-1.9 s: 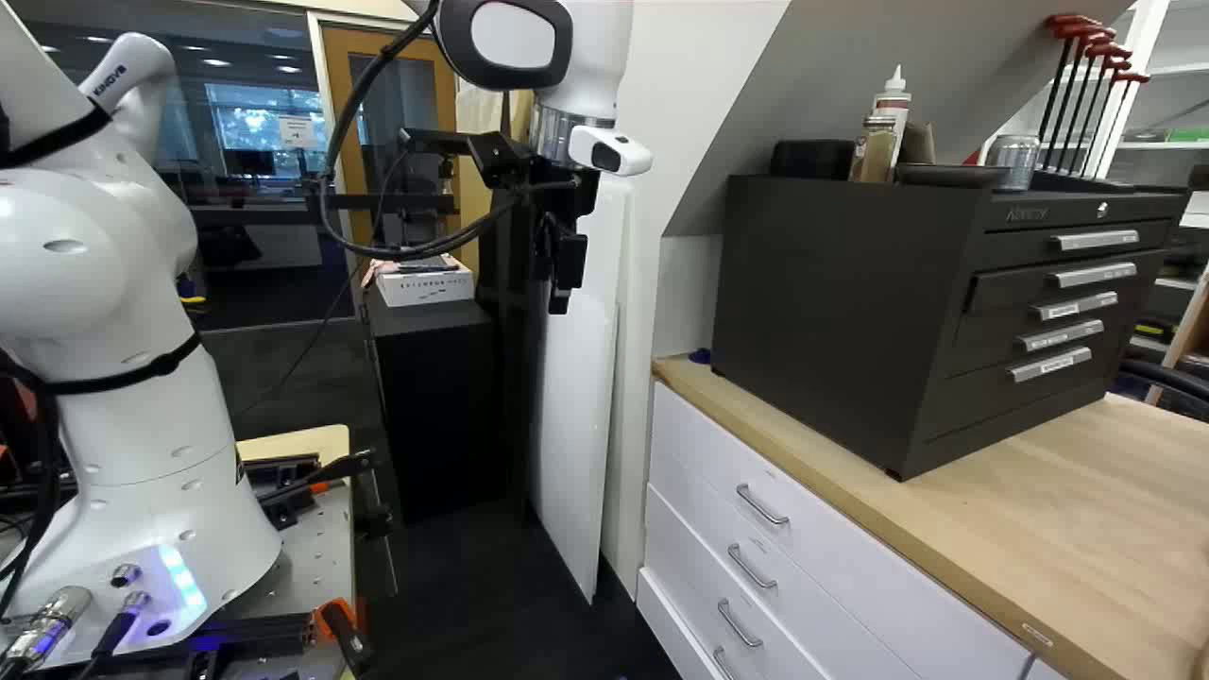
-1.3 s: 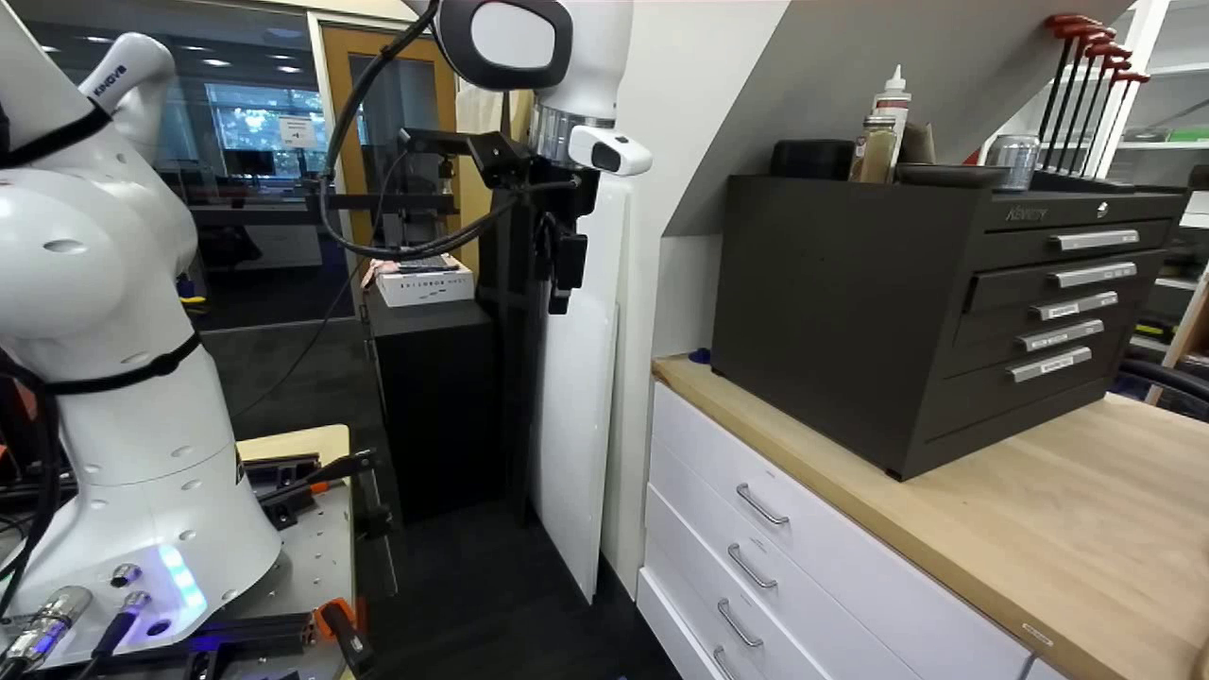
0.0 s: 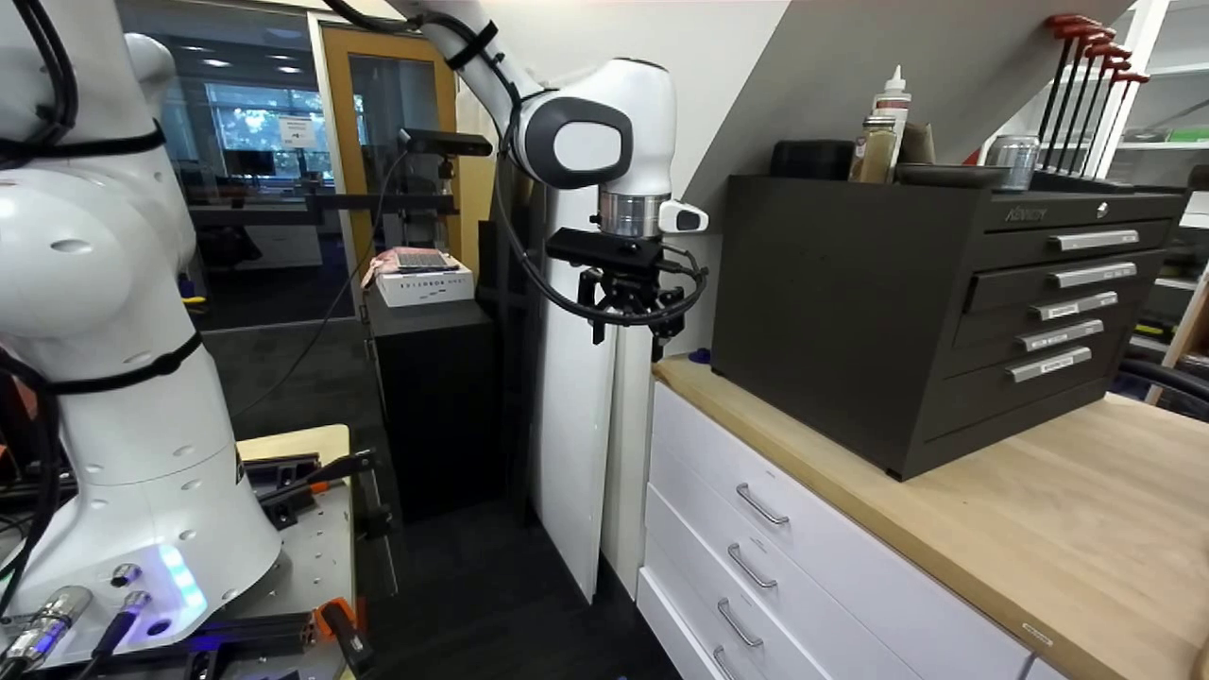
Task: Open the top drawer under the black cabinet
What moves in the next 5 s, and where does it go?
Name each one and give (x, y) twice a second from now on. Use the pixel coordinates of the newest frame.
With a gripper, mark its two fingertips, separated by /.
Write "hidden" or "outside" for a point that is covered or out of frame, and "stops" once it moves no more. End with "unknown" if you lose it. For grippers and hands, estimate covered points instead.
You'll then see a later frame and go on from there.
gripper: (656, 358)/(603, 343) (656, 360)/(602, 346) (684, 384)/(626, 383) (696, 414)/(641, 422) (698, 426)/(645, 437) (697, 430)/(645, 441) (692, 470)/(640, 481) (695, 494)/(646, 510) (706, 497)/(660, 518) (718, 487)/(674, 509) (733, 483)/(692, 509)

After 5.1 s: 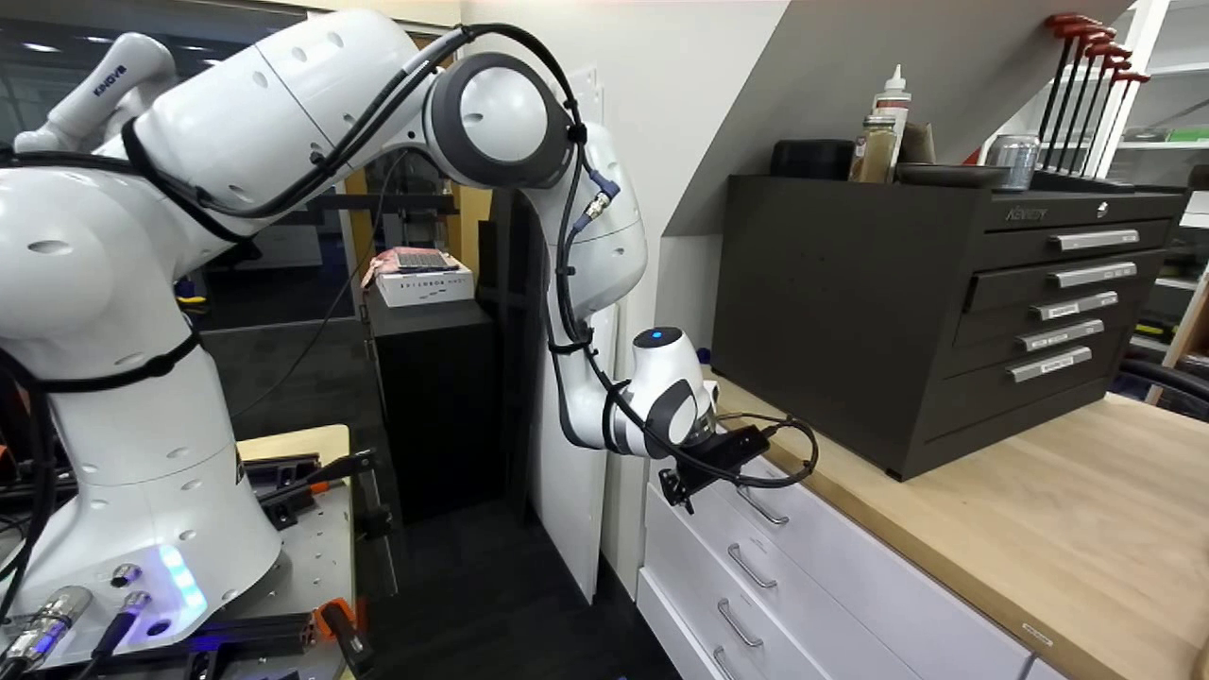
gripper: (734, 483)/(692, 509) (739, 482)/(701, 510) (752, 484)/(716, 514) (756, 499)/(720, 528) (760, 512)/(731, 536) (762, 512)/(751, 522) (760, 511)/(756, 514) (758, 511)/(754, 515) stops

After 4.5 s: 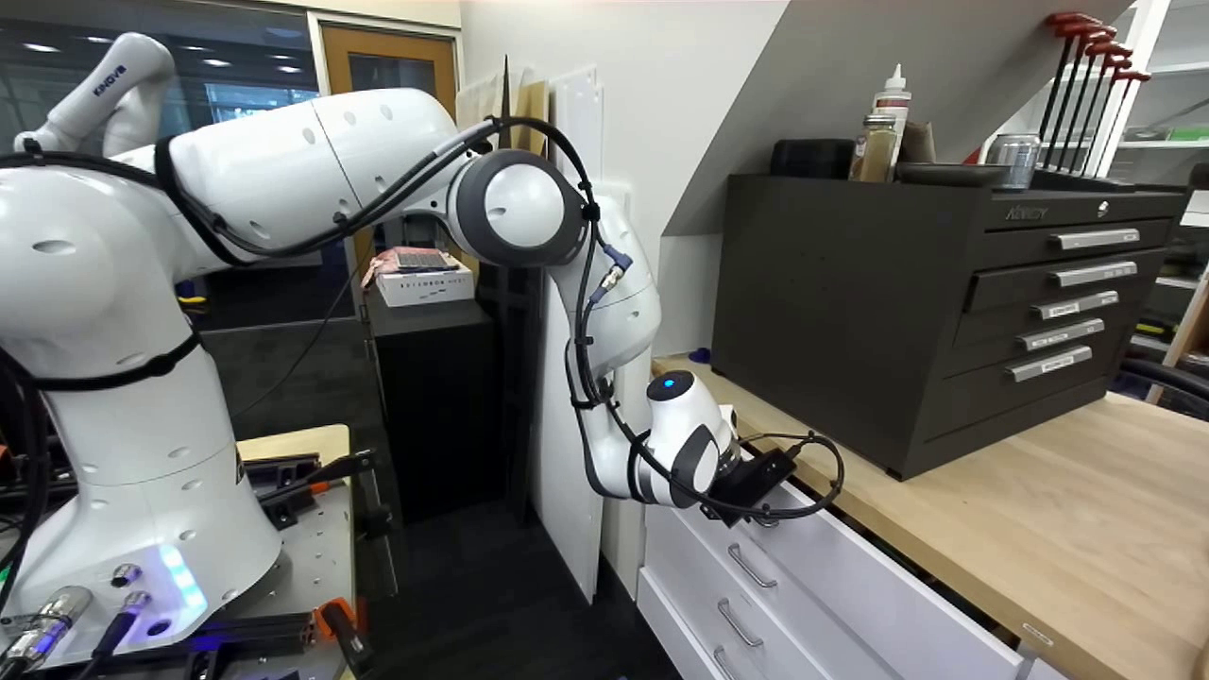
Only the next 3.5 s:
white drawer with metal handle: (807, 559) (806, 560) (805, 561) (795, 563) (783, 562) stops
gripper: (751, 513)/(747, 517) (751, 514)/(747, 517) (748, 515)/(744, 518) (722, 525)/(718, 529) (695, 537)/(680, 547) (674, 517)/(641, 539) (657, 462)/(605, 487) (657, 438)/(594, 442)

